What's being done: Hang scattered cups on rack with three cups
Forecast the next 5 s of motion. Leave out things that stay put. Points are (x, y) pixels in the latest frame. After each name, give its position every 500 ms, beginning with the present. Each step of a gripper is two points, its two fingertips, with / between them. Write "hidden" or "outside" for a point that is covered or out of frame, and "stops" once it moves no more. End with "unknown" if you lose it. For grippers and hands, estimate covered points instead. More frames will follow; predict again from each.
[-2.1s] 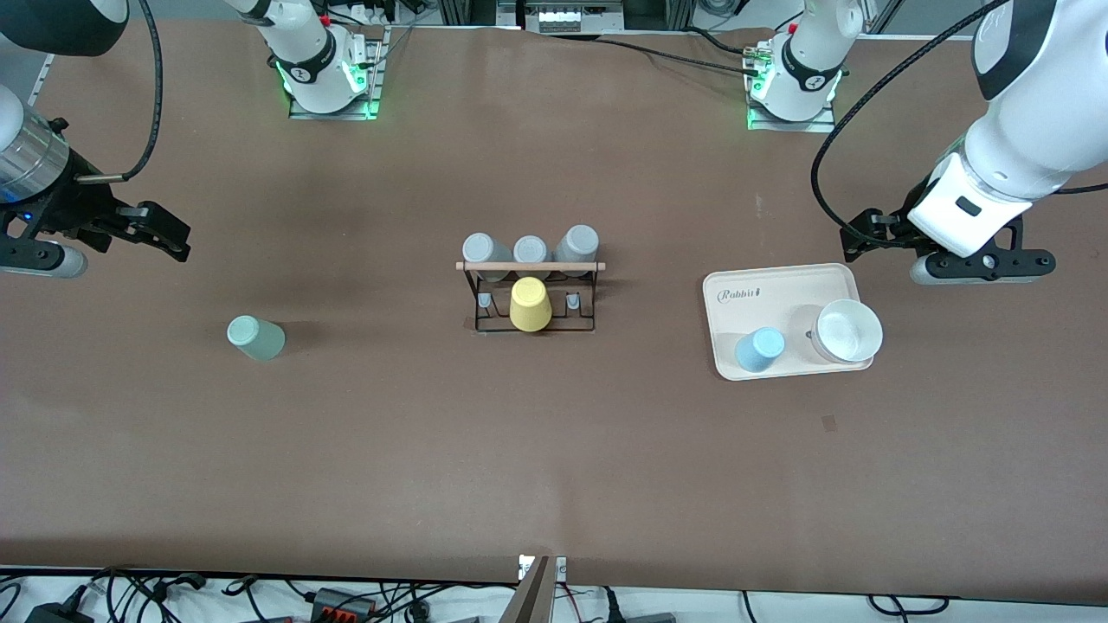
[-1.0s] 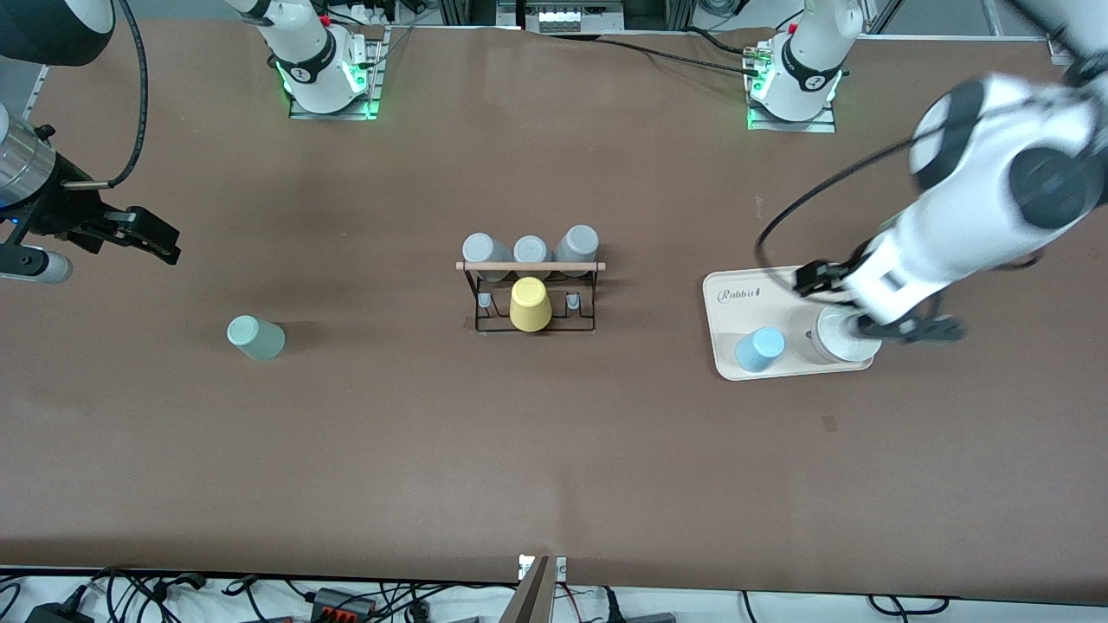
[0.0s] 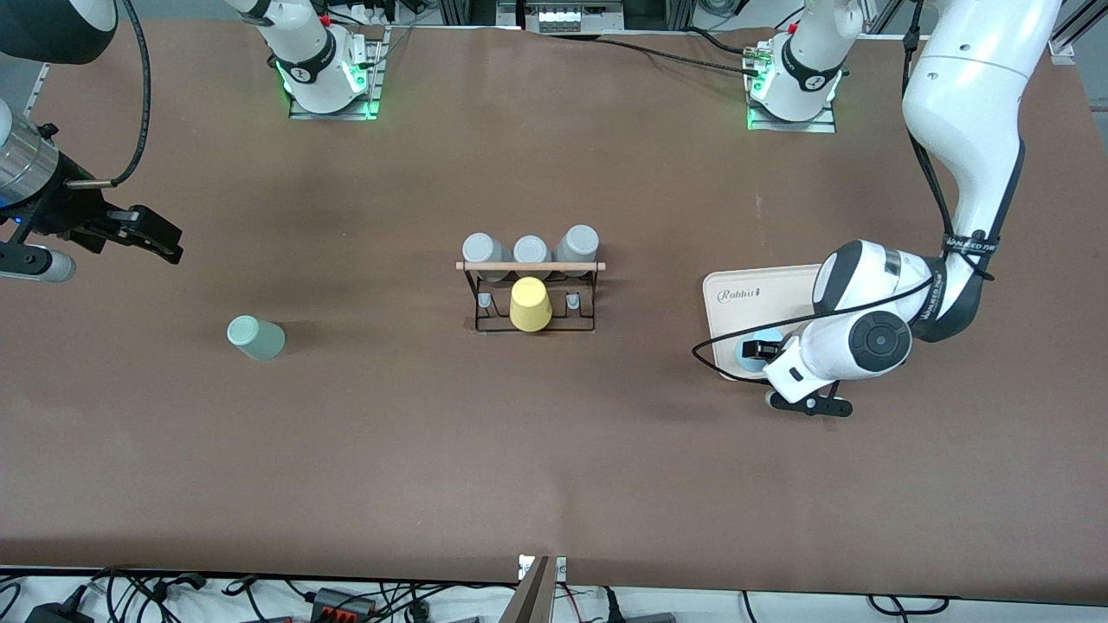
pale green cup: (256, 337) (256, 337) (256, 337) (256, 337) (256, 337) (256, 339) (254, 344) (263, 344) (287, 339) (304, 334) (362, 325)
light blue cup: (758, 350) (758, 350) (758, 350) hidden hidden hidden hidden hidden (573, 305) stops
robot's left gripper: (752, 354)/(800, 359) (746, 346)/(792, 351) (746, 343)/(779, 347) (682, 325)/(715, 338) (609, 294)/(647, 305) (574, 282)/(611, 291) (561, 288)/(596, 298) (561, 297)/(600, 307) (637, 336)/(693, 342) (767, 341)/(826, 338) (844, 298)/(909, 291)
robot's right gripper: (104, 247)/(175, 257) (111, 249)/(181, 259) (144, 305)/(203, 311) (200, 330)/(249, 328) (215, 330)/(262, 328) (231, 331)/(263, 329) (224, 337)/(256, 335) (233, 338)/(268, 333) (256, 330)/(292, 326) (269, 324)/(307, 321) (326, 309)/(364, 310)

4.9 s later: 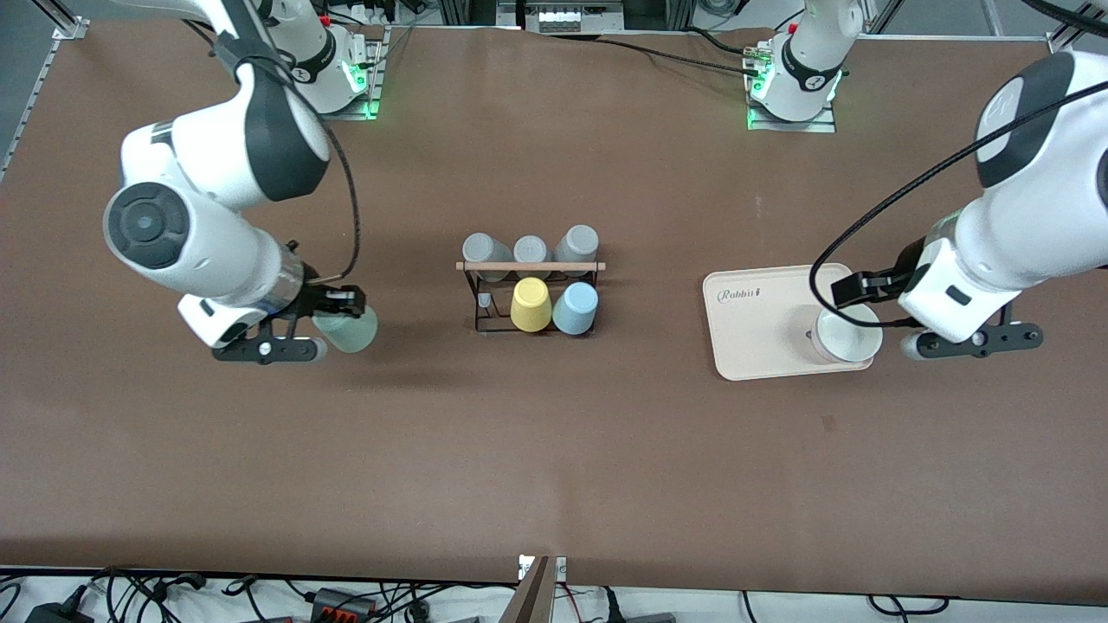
pale green cup: (346, 325) (430, 321) (472, 315) (479, 307) stops
robot's left gripper: (837, 303)/(902, 296) (849, 290)/(913, 282) (833, 268)/(895, 260) (823, 265)/(886, 259) (822, 265)/(884, 259) (816, 263)/(879, 259) stops
robot's right gripper: (313, 312)/(351, 312) (418, 305)/(454, 308) (451, 300)/(487, 304) (458, 292)/(493, 296) (456, 278)/(491, 282) (463, 291)/(497, 295) (463, 296)/(499, 300) (404, 303)/(461, 311) (196, 317)/(259, 328) (117, 268)/(182, 278) (118, 223)/(181, 232)

